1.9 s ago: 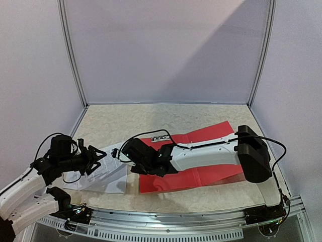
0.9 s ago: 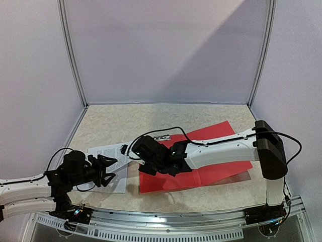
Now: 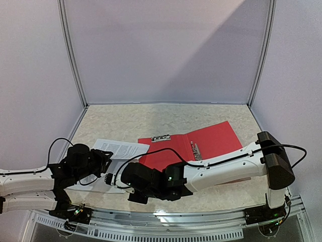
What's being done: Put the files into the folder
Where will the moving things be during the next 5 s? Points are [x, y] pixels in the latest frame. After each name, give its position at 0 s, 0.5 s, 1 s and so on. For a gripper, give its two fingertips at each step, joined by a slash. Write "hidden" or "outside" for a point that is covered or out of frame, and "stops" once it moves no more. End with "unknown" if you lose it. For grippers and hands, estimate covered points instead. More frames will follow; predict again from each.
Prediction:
fully printed paper sheet: [117, 153] [115, 150] [118, 136] [143, 103] [170, 123] [169, 122] [170, 121] [173, 121] [173, 124] [176, 125] [194, 126]
robot's left gripper: [111, 159]/[112, 153] [106, 160]/[107, 159] [114, 122]/[114, 122] [139, 109]/[139, 109] [150, 132]/[150, 132] [149, 132]/[149, 132] [149, 131]/[149, 131] [148, 128]/[148, 128] [148, 131]/[148, 131] [148, 132]/[150, 134] [130, 119]/[141, 123]
robot's right gripper: [128, 185]/[128, 184] [146, 170]/[147, 168] [167, 155]/[177, 145] [184, 136]/[196, 129] [194, 132]/[200, 128] [195, 133]/[195, 130] [190, 132]/[191, 130] [189, 132]/[188, 131] [189, 133]/[188, 133] [190, 129]/[190, 129] [198, 115]/[198, 115]

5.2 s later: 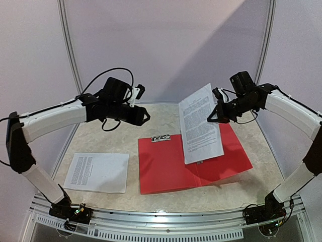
fully printed paper sheet: [200, 126] [216, 145] [225, 153] [222, 151] [218, 150] [217, 150] [216, 150] [217, 150] stops
robot's left gripper: [139, 116]/[149, 118] [134, 131]/[143, 133] stops
robot's right gripper: [208, 120]/[208, 120] [229, 144]/[229, 144] [238, 141]/[238, 141] [232, 139]/[232, 139] [230, 140]/[230, 140] [228, 138]/[228, 138] [228, 139]/[228, 139] [228, 140]/[228, 140] [229, 140]/[229, 140] [227, 141]/[230, 140] [225, 140]/[233, 138]

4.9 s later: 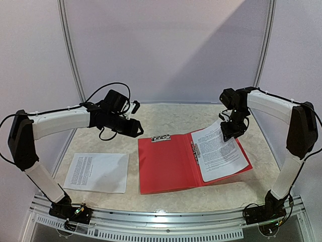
robot's left gripper: [135, 131]/[143, 133] [135, 131]/[143, 133] [133, 131]/[141, 133] [103, 140]/[118, 140] [92, 154]/[105, 149] [94, 160]/[106, 155] [97, 159]/[108, 154] stops
robot's right gripper: [226, 140]/[233, 138] [227, 140]/[237, 136] [222, 132]/[233, 129] [170, 137]/[179, 133] [133, 154]/[143, 153] [128, 162]/[136, 163] [122, 162]/[130, 164] [122, 164]/[127, 165] [123, 165]/[128, 166] [123, 161]/[130, 163] [124, 161]/[130, 164]

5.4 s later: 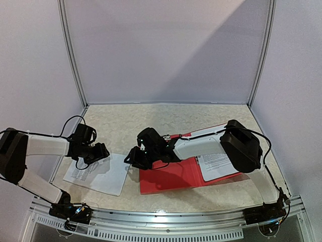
robot's right gripper: [125, 161]/[132, 165] [124, 162]/[131, 166] [123, 161]/[130, 164] [123, 161]/[129, 164] [124, 161]/[130, 164] [122, 162]/[128, 165] [119, 163]/[125, 166] [116, 168]/[122, 172] [113, 171]/[121, 176] [120, 158]/[128, 162] [123, 152]/[130, 155]

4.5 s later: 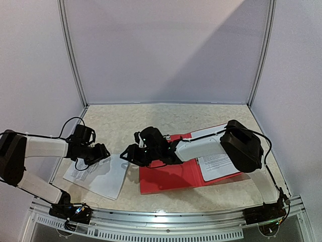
partly printed paper sheet: [98, 172] [98, 172] [98, 173] [98, 173] [98, 173] [97, 172] [97, 172] [110, 161] [136, 144] [138, 149] [136, 147]
robot's left gripper: [100, 160]/[110, 155] [99, 160]/[109, 155] [99, 163]/[109, 158] [99, 163]/[109, 158] [99, 163]/[109, 157] [99, 162]/[109, 157] [100, 162]/[110, 157] [92, 144]/[102, 139] [108, 154]/[116, 144] [116, 171]/[121, 158] [124, 163]/[125, 154]
robot's right gripper: [121, 156]/[128, 159] [124, 153]/[130, 156] [119, 170]/[128, 173] [119, 169]/[128, 173] [120, 170]/[130, 174] [117, 166]/[125, 170] [116, 167]/[121, 169] [131, 167]/[131, 167] [151, 143]/[151, 143] [153, 145]/[153, 145] [152, 151]/[152, 151]

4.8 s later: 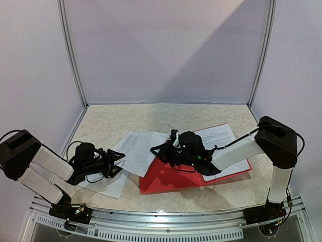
partly printed paper sheet: [138, 152] [132, 139] [132, 134] [140, 131] [145, 134] [146, 138] [156, 120] [197, 110] [222, 140] [230, 152] [223, 151]
robot's left gripper: [122, 167]/[125, 155] [126, 140]/[126, 140] [120, 113]/[120, 113] [133, 128]/[133, 128] [130, 128]/[130, 128] [131, 136]/[131, 136] [126, 133]/[133, 135] [127, 141]/[138, 144] [129, 144]/[139, 146] [132, 145]/[141, 147] [135, 148]/[143, 151]
robot's right gripper: [152, 149]/[152, 149] [154, 159]/[157, 161] [173, 144]/[188, 139] [169, 143]/[182, 130] [164, 143]/[169, 134] [170, 137]/[170, 136] [176, 110]/[176, 110] [214, 94]/[214, 94] [230, 129]/[230, 129] [237, 132]/[237, 132] [232, 132]/[232, 132]

